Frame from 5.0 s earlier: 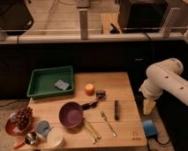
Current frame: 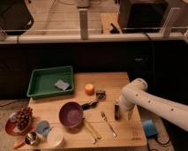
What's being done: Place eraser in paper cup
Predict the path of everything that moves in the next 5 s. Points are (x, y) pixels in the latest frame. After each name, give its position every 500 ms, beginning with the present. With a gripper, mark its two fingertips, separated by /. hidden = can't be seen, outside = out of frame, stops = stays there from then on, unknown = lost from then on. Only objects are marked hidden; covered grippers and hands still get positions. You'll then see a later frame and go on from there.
dark gray eraser: (117, 110) (116, 111) (116, 111) (115, 112) (114, 113) (114, 113) (113, 114) (112, 114) (112, 115) (111, 115) (110, 116)
robot's right gripper: (126, 118)/(113, 102) (125, 120)/(112, 104) (125, 120)/(111, 105) (124, 121)/(111, 106) (121, 119)/(113, 110) (118, 115)/(117, 114) (118, 114)/(117, 113) (116, 112)/(115, 111) (115, 113)/(112, 110) (113, 114)/(110, 111) (112, 114)/(108, 111)

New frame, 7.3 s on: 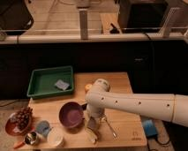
dark gray eraser: (93, 123) (89, 124) (82, 125) (73, 123) (62, 139) (58, 138) (56, 137) (57, 137) (58, 138) stops
robot's right gripper: (95, 121)/(90, 118) (90, 121)/(88, 120) (84, 121)/(81, 120) (73, 118)/(70, 118) (60, 133)/(57, 135) (53, 136)/(50, 138) (55, 133)/(50, 136) (62, 130)/(43, 140) (65, 129)/(40, 142) (65, 128)/(40, 139) (65, 128)/(40, 138)

